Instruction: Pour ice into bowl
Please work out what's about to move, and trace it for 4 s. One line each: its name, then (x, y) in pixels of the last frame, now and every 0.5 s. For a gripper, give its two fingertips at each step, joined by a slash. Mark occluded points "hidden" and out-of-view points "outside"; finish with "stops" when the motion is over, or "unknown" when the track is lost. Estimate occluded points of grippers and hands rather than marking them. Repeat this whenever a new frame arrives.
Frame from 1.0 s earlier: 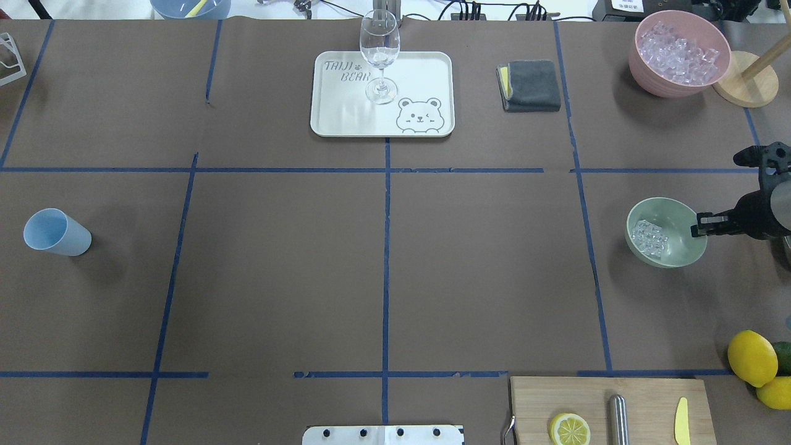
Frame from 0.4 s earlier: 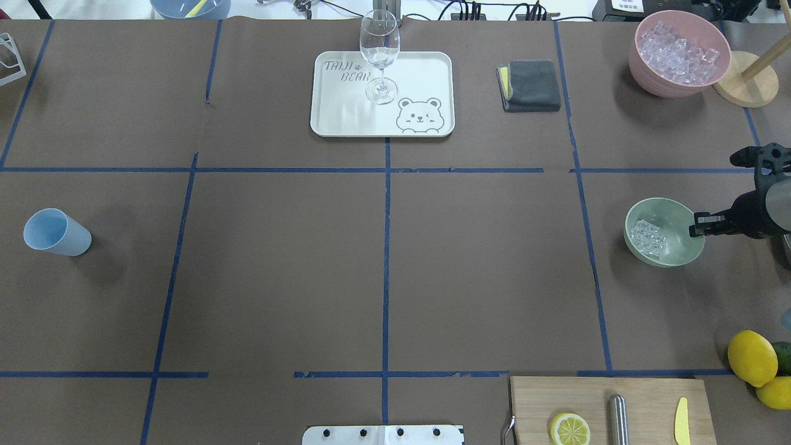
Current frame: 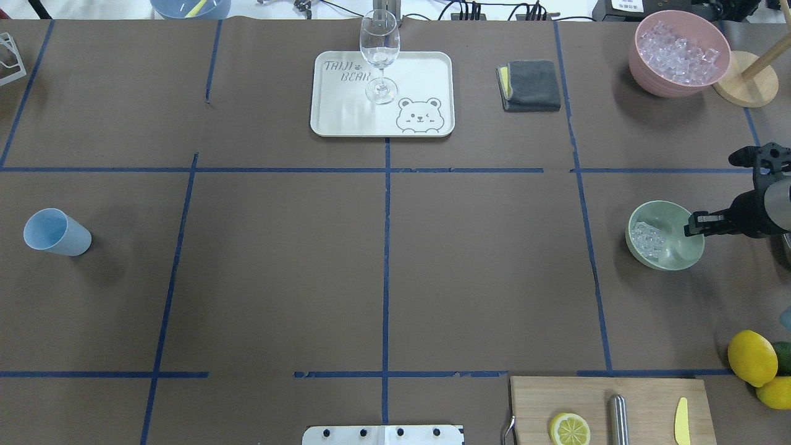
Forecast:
robot's right gripper: (687, 231)/(697, 232) (714, 210)/(752, 214) outside outside outside outside outside outside outside

